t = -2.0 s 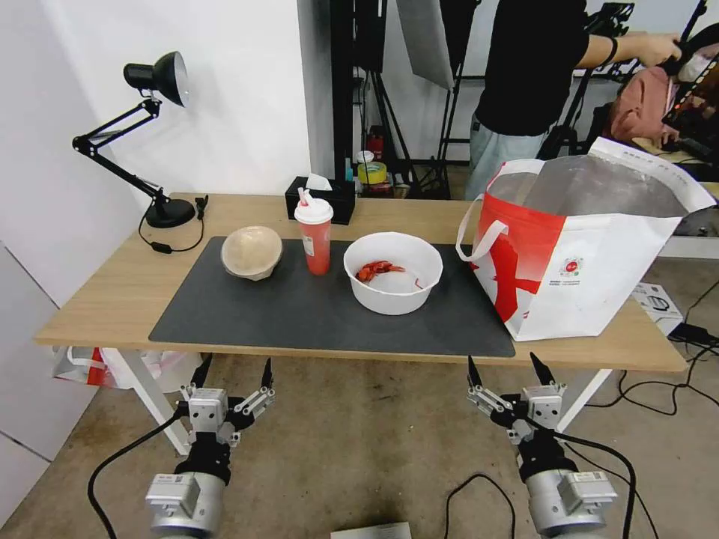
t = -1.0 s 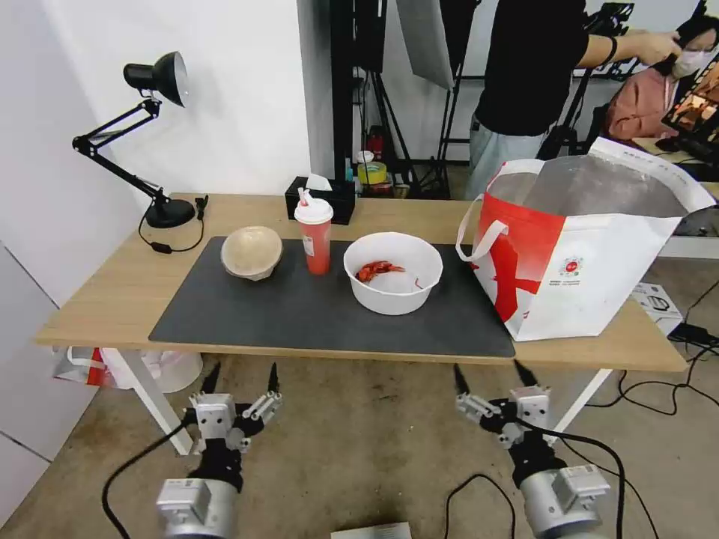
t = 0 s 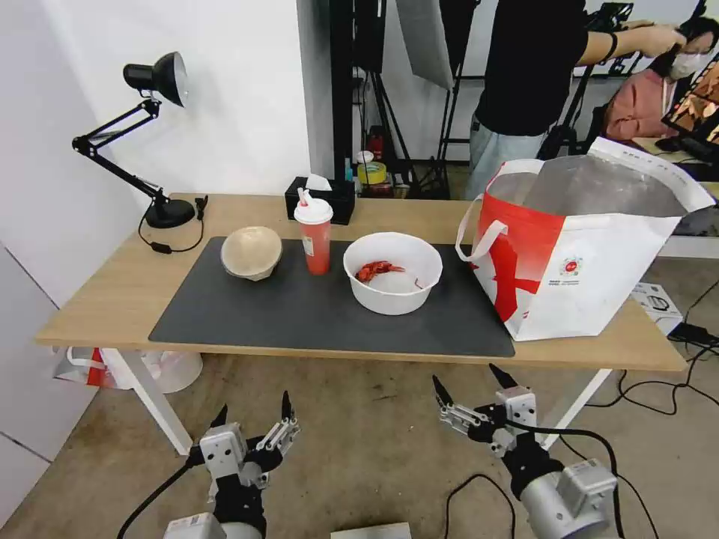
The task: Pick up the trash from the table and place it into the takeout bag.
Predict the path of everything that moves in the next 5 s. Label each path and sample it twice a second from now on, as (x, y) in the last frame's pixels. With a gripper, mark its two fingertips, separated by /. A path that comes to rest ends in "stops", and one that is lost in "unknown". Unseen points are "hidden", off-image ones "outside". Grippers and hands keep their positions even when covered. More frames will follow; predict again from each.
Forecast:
robot's left gripper: (226, 412)/(289, 395) (228, 417)/(294, 405) (223, 392)/(289, 384) (201, 377)/(269, 370) (180, 369)/(248, 361) (182, 348)/(249, 338) (187, 339)/(255, 329) (190, 337)/(257, 326) (193, 340)/(260, 329) (198, 345)/(265, 334) (200, 348)/(268, 337)
robot's right gripper: (493, 366)/(437, 378) (505, 360)/(446, 370) (503, 348)/(444, 358) (492, 329)/(434, 342) (480, 250)/(423, 279) (430, 198)/(385, 239) (381, 182)/(339, 216) (365, 193)/(330, 231) (377, 207)/(348, 247) (377, 236)/(346, 271) (379, 259)/(351, 296)

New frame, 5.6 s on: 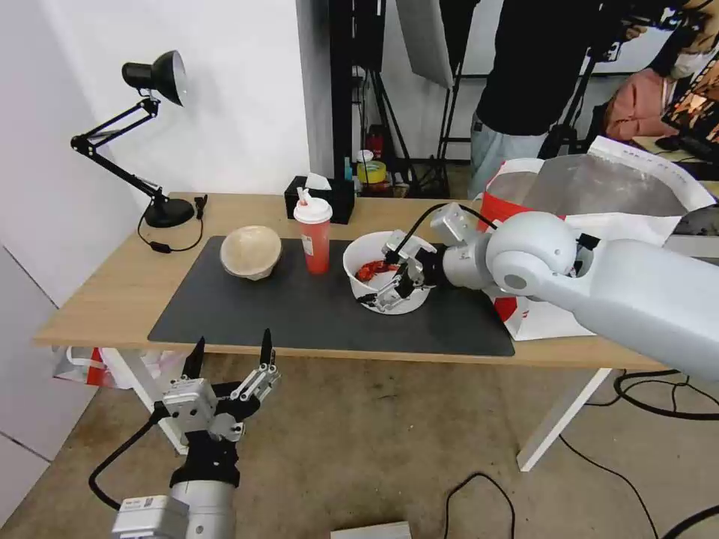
white plastic bowl with crayfish: (392, 273) (392, 273) (392, 273) (392, 273) (392, 273) (392, 273) (392, 273) (395, 272) (396, 272) (404, 270) (411, 245)
robot's right gripper: (387, 263)/(361, 300) (388, 261)/(362, 298) (395, 256)/(369, 290) (391, 258)/(366, 291) (389, 265)/(363, 297) (393, 265)/(367, 295) (384, 276)/(367, 294) (374, 291)/(372, 293) (370, 293)/(370, 293) (373, 280)/(373, 280) (380, 245)/(380, 245)

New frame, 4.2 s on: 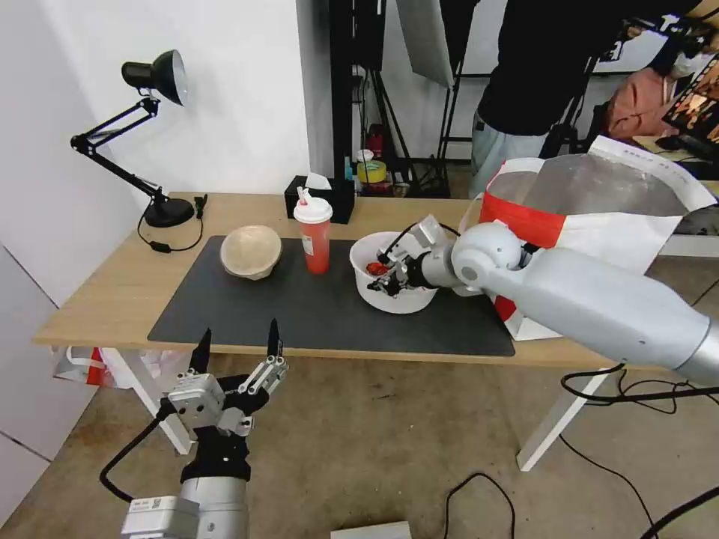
white plastic bowl with crayfish: (398, 272) (408, 268) (413, 229) (413, 197) (412, 165) (434, 153) (477, 136) (503, 138) (523, 146) (545, 154) (563, 179)
robot's left gripper: (208, 336)/(275, 324) (207, 337)/(275, 324) (211, 347)/(277, 334) (211, 351)/(278, 338) (209, 355)/(276, 342) (210, 353)/(277, 341) (212, 348)/(280, 336) (215, 348)/(282, 337) stops
robot's right gripper: (370, 288)/(370, 288) (374, 270)/(374, 271) (382, 228)/(382, 229) (385, 194)/(384, 194) (380, 160)/(380, 160) (400, 146)/(400, 146) (447, 129)/(447, 129) (474, 114)/(474, 114) (492, 121)/(492, 122) (515, 142)/(514, 142) (539, 181)/(539, 181)

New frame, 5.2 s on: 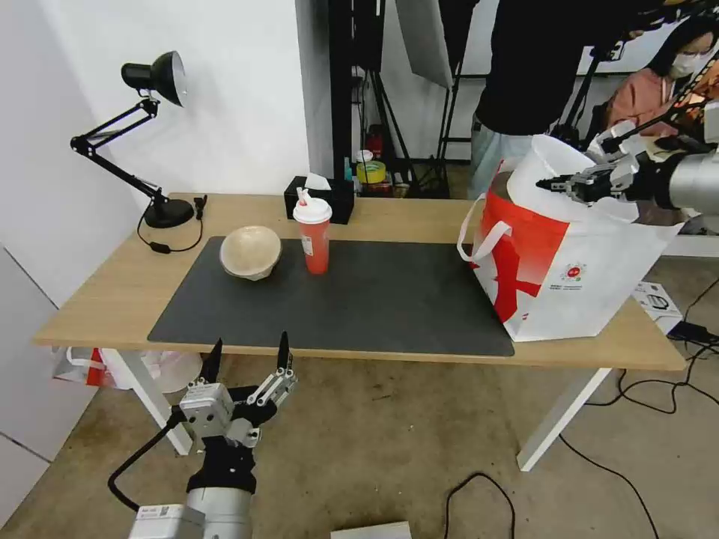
robot's left gripper: (219, 346)/(286, 336) (217, 346)/(284, 336) (215, 351)/(282, 340) (214, 352)/(281, 340) (209, 349)/(276, 335) stops
robot's right gripper: (540, 183)/(540, 184) (526, 186)/(518, 190) (537, 178)/(508, 191) (539, 161)/(499, 177) (492, 127)/(436, 151) (533, 157)/(457, 164) (534, 271)/(459, 270) (540, 323)/(462, 319) (528, 344)/(454, 343) (519, 363)/(448, 363) (518, 368)/(448, 367)

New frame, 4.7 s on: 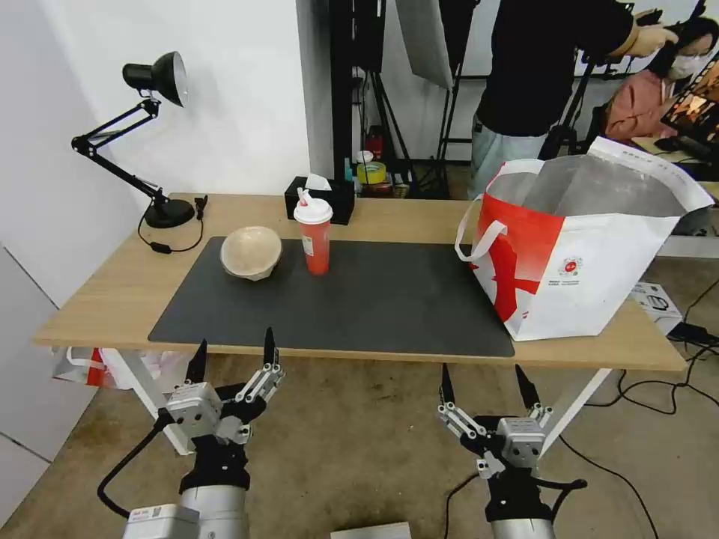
robot's right gripper: (517, 367)/(447, 367) (518, 367)/(448, 366) (510, 337)/(440, 340) (437, 271)/(372, 300) (367, 260)/(312, 298) (359, 253)/(304, 279) (361, 243)/(308, 263) (350, 232)/(299, 250) (345, 220)/(295, 236) (343, 214)/(294, 229) (344, 216)/(296, 229)

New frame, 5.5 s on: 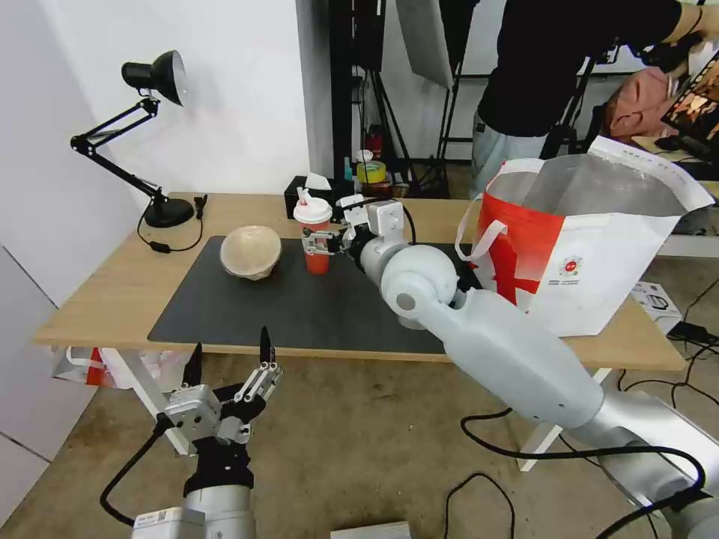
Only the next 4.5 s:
robot's right gripper: (352, 218)/(305, 230) (346, 215)/(301, 225) (341, 220)/(297, 230) (342, 225)/(301, 235) (336, 224)/(295, 234) (337, 226)/(297, 235) (328, 230)/(293, 238) (325, 233)/(312, 236) (322, 234)/(321, 235) (324, 225)/(323, 225)

